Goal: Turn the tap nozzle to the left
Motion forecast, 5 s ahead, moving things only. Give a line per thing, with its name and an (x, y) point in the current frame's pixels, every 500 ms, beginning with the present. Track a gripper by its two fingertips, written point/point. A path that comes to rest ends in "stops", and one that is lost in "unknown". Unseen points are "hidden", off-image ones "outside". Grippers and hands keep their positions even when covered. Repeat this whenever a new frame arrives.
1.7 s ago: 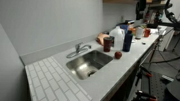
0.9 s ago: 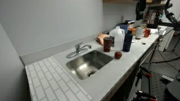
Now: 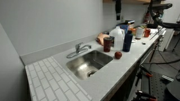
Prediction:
chrome tap nozzle: (85, 47) (85, 47) (85, 47) (85, 47) (85, 47) (85, 47) (85, 47) (85, 47) (85, 47) (83, 46) (81, 46)
gripper: (118, 19)/(118, 20) (97, 24)/(96, 25) (91, 26)/(88, 29) (92, 28)/(89, 30) (97, 36)/(95, 40) (95, 40)/(93, 44) (93, 43)/(90, 47) (92, 43)/(90, 48) (91, 45)/(88, 48) (86, 49)/(83, 53) (84, 50)/(81, 54)

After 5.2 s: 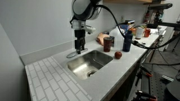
chrome tap nozzle: (80, 46) (77, 47) (72, 47) (68, 48) stops
gripper: (83, 50)/(80, 54) (79, 50)/(75, 55) (74, 49)/(71, 54) (69, 49)/(66, 54) (68, 48)/(64, 54) (69, 47)/(66, 53) (75, 39)/(72, 44) (81, 29)/(78, 33) (85, 26)/(83, 30) stops

